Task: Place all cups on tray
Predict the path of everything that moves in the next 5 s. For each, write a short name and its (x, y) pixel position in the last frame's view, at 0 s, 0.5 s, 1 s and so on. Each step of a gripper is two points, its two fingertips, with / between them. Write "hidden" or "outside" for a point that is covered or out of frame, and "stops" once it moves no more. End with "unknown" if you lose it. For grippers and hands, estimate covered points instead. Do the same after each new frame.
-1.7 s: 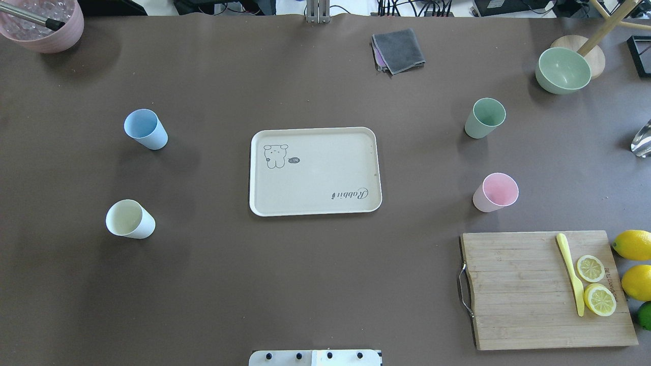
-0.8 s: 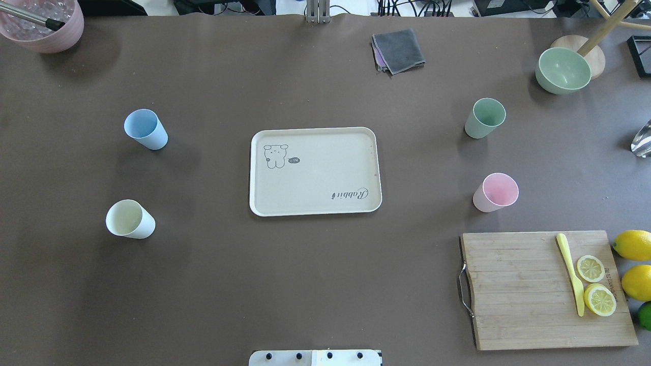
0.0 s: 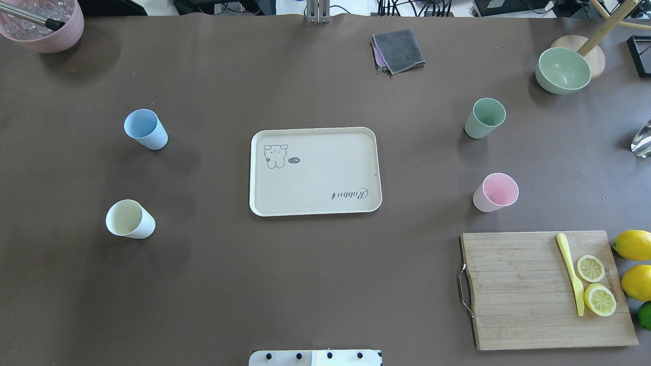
cream cup: (130, 220) (130, 220) (130, 220) (130, 220) (130, 220) (130, 220) (130, 219) (134, 216) (158, 202) (222, 176) (260, 182)
pink cup: (495, 192) (495, 192) (495, 192) (495, 192) (495, 192) (495, 192) (495, 192) (495, 192) (493, 191) (475, 180) (398, 171)
robot's left gripper: outside outside outside (13, 168)/(52, 166) (62, 189)/(98, 189) (81, 204)/(114, 206) (93, 212)/(117, 214) (112, 213)/(113, 213) (137, 201)/(138, 201) (202, 174)/(203, 173) (246, 179)/(248, 178)
robot's right gripper: outside outside outside (620, 155)/outside (565, 169)/(599, 167) (518, 178)/(551, 177) (508, 182)/(540, 181) (496, 185)/(527, 184) (505, 187)/(512, 187) (491, 179)/(492, 179) (415, 168)/(416, 169)

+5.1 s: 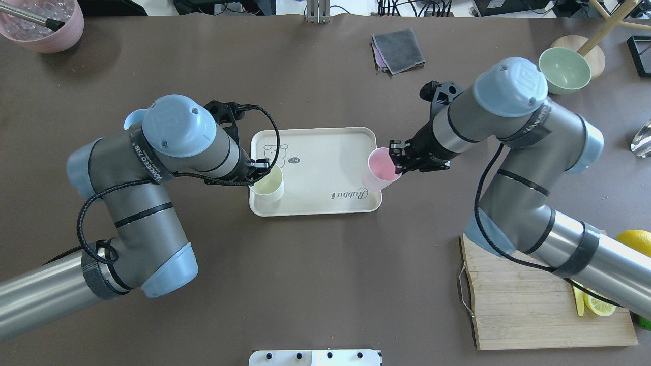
pink cup: (381, 169) (360, 180) (352, 185) stops
blue cup: (145, 129) hidden (145, 129) (145, 129) (145, 129) (145, 129) (148, 129) (158, 127) (170, 126) (216, 136) (262, 146)
green cup: hidden (485, 118) hidden (485, 118) (485, 118) (485, 118) (485, 118) (485, 118) (483, 118) (451, 120) (418, 122)
robot's left gripper: (248, 181)/(249, 180) (249, 181)/(250, 181) (166, 138)/(201, 140) (84, 108)/(125, 114) (81, 111)/(121, 116) (93, 111)/(130, 115) (115, 121)/(138, 123) (142, 125)/(143, 125) (155, 124)/(156, 124) (216, 139)/(217, 139) (251, 148)/(252, 148)
robot's right gripper: (401, 170)/(402, 170) (370, 181)/(371, 182) (362, 172)/(385, 178) (407, 125)/(446, 135) (469, 103)/(509, 107) (496, 104)/(536, 105) (503, 108)/(541, 109) (493, 110)/(529, 110) (491, 114)/(519, 115) (489, 118)/(491, 118) (438, 123)/(439, 123)

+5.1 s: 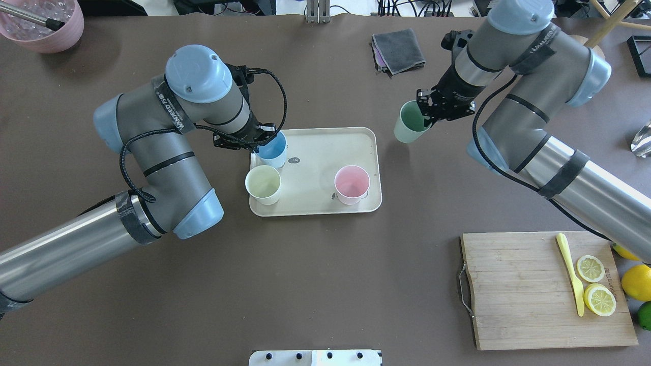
green cup: (412, 122) (390, 132) (369, 141) (357, 146) stops
robot's left gripper: (254, 149)/(255, 148) (256, 148)/(263, 148) (239, 138)/(274, 132) (192, 129)/(233, 126) (97, 117)/(143, 123) outside/(5, 129) outside outside outside outside outside
robot's right gripper: (425, 125)/(426, 125) (382, 140)/(383, 140) (364, 144)/(377, 148) (385, 113)/(421, 125) (510, 88)/(546, 95) (622, 106)/outside outside outside stops

